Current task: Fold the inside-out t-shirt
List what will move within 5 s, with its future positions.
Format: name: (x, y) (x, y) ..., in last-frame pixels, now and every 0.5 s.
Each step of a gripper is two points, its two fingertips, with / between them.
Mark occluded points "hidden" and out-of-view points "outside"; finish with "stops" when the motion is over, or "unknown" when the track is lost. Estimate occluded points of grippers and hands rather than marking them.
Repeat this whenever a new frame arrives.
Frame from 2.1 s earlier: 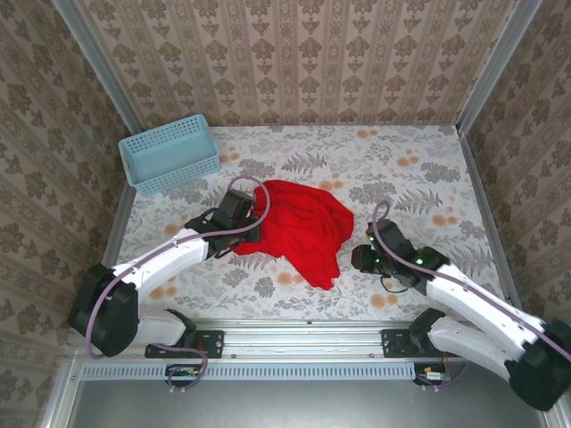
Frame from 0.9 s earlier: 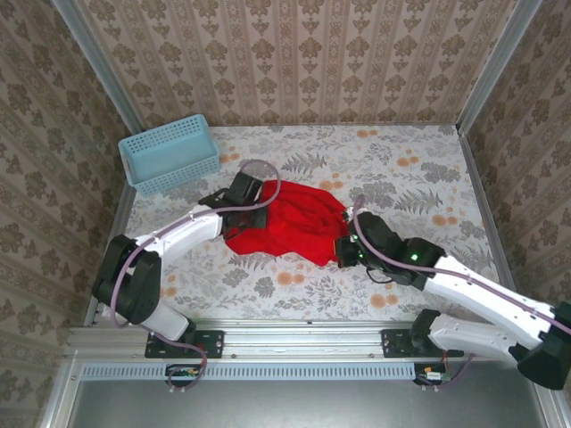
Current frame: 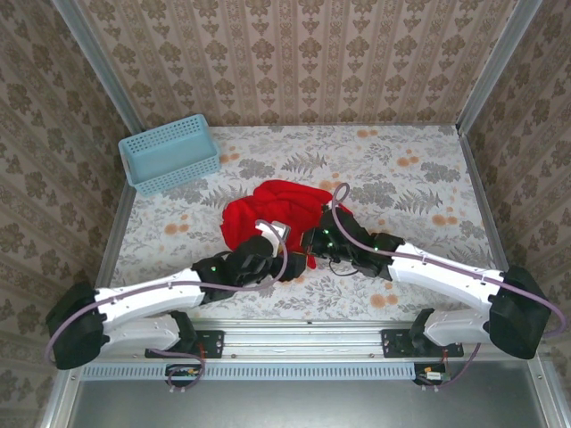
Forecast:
robot's left gripper: (283, 247)/(303, 256) (279, 249)/(291, 251) (299, 249)/(311, 253) (300, 253)/(305, 254) (295, 255)/(296, 256) (301, 263)/(310, 267) (299, 254)/(312, 259) (301, 253)/(301, 253) (310, 256)/(310, 256) (341, 243)/(342, 243) (338, 248)/(339, 248)
robot's right gripper: (304, 239)/(304, 239) (316, 240)/(316, 240) (315, 243)/(315, 243) (317, 244)/(318, 244) (329, 243)/(330, 243) (329, 244)/(330, 244) (323, 242)/(324, 242) (330, 243)/(330, 243) (355, 243)/(357, 243) (354, 258)/(369, 261) (341, 257)/(352, 258)

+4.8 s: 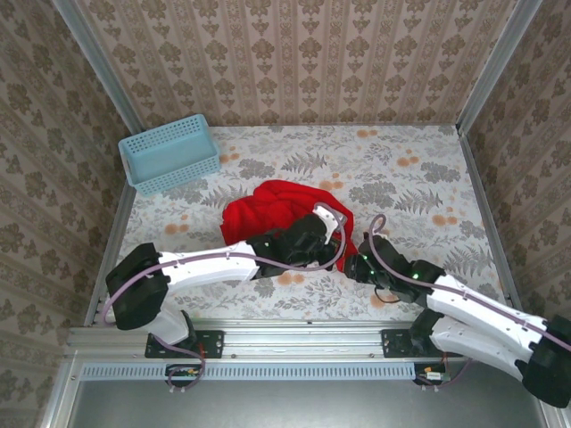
robot's left gripper: (343, 245)/(343, 246) (327, 251)/(327, 251) (321, 251)/(321, 251) (320, 250)/(320, 250) (316, 253)/(317, 253) (310, 253)/(310, 253) (321, 258)/(321, 258) (327, 258)/(327, 258) (325, 254)/(326, 254) (325, 255)/(325, 256) (329, 248)/(329, 248)
robot's right gripper: (348, 263)/(359, 265) (337, 251)/(346, 252) (335, 247)/(347, 248) (328, 253)/(343, 252) (334, 244)/(335, 244) (338, 260)/(339, 260) (339, 268)/(354, 270) (335, 261)/(357, 264) (355, 266)/(368, 269) (358, 269)/(371, 272) (355, 272)/(360, 273)

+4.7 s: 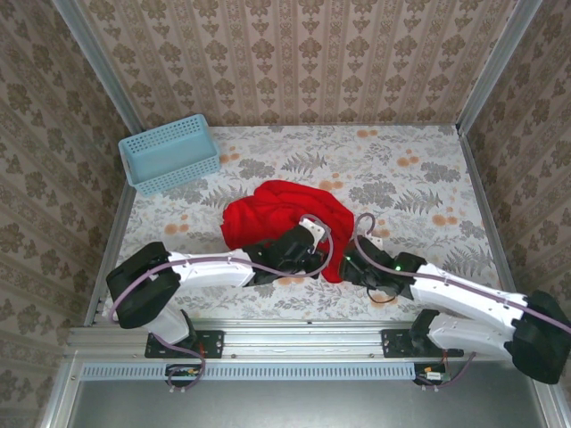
red t-shirt: (292, 224) (296, 224) (300, 225) (300, 225) (302, 223) (308, 224) (311, 226) stops
robot's left gripper: (327, 256)/(327, 256) (334, 220)/(335, 220) (352, 195)/(366, 197) (213, 220)/(239, 215) (233, 210)/(233, 210) (335, 210)/(340, 212) (282, 215)/(300, 217) (305, 218)/(318, 217) (305, 233)/(305, 233) (303, 241)/(303, 241) (284, 238)/(284, 238)
robot's right gripper: (345, 268)/(360, 271) (371, 266)/(372, 267) (400, 247)/(414, 258) (343, 241)/(367, 243) (320, 239)/(345, 239) (397, 224)/(422, 237) (353, 228)/(377, 231) (332, 225)/(352, 224) (322, 231)/(341, 229) (328, 226)/(329, 226) (325, 242)/(326, 242)

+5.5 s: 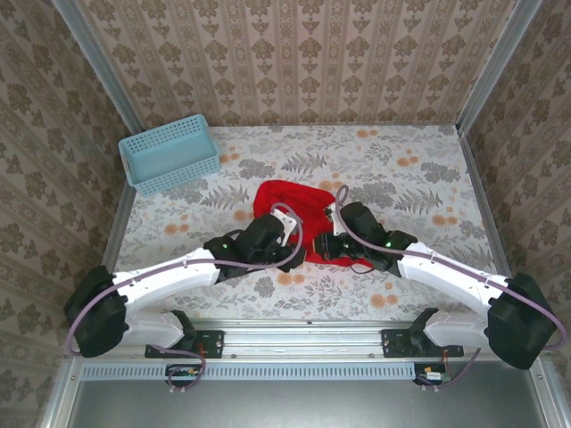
robot's left gripper: (294, 248)/(303, 252) (306, 248)/(311, 251) (286, 236)/(291, 237) (293, 243)/(305, 249) (293, 238)/(309, 248) (301, 231)/(301, 231) (307, 229)/(308, 229) (306, 228)/(306, 228) (303, 227)/(304, 227) (298, 223)/(299, 223) (303, 228)/(303, 228)
robot's right gripper: (315, 244)/(315, 244) (321, 248)/(321, 248) (320, 252)/(321, 252) (327, 249)/(328, 249) (321, 251)/(321, 251) (324, 250)/(324, 249) (330, 242)/(340, 240) (306, 246)/(315, 245) (308, 241)/(319, 240) (310, 242)/(311, 242) (323, 260)/(326, 259)

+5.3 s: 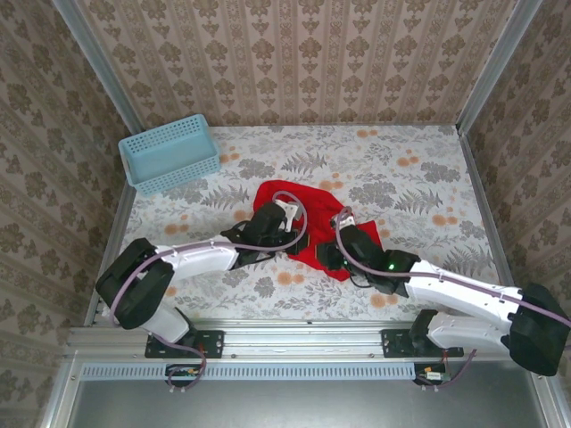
robot's left gripper: (307, 237)/(308, 238) (307, 237)/(308, 237) (307, 236)/(308, 236) (306, 237)/(306, 237) (295, 240)/(305, 243) (290, 253)/(302, 257) (300, 255)/(314, 261) (306, 255)/(306, 255) (305, 261)/(305, 261) (301, 263)/(301, 263) (299, 266)/(300, 267)
robot's right gripper: (319, 247)/(327, 246) (316, 251)/(324, 250) (322, 246)/(323, 246) (319, 262)/(319, 262) (322, 255)/(332, 253) (318, 265)/(333, 261) (320, 252)/(321, 251) (330, 246)/(330, 246) (331, 236)/(332, 236) (318, 248)/(329, 246) (307, 261)/(316, 260)

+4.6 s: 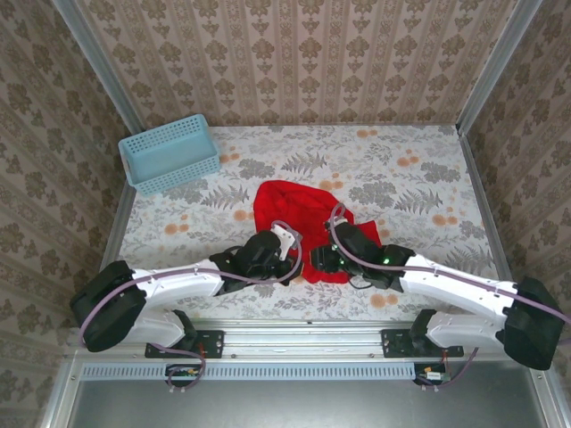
robot's left gripper: (301, 264)/(302, 264) (298, 266)/(299, 267) (280, 268)/(289, 272) (282, 261)/(304, 270) (289, 249)/(297, 252) (283, 255)/(292, 257) (279, 258)/(289, 260) (268, 264)/(279, 266) (257, 255)/(271, 256) (280, 231)/(295, 230) (281, 218)/(281, 217)
robot's right gripper: (314, 254)/(325, 253) (308, 261)/(317, 260) (313, 251)/(318, 250) (313, 246)/(325, 244) (321, 262)/(331, 260) (297, 265)/(305, 264) (301, 261)/(308, 259) (291, 260)/(299, 258) (290, 264)/(300, 263) (292, 268)/(294, 268) (295, 280)/(296, 279)

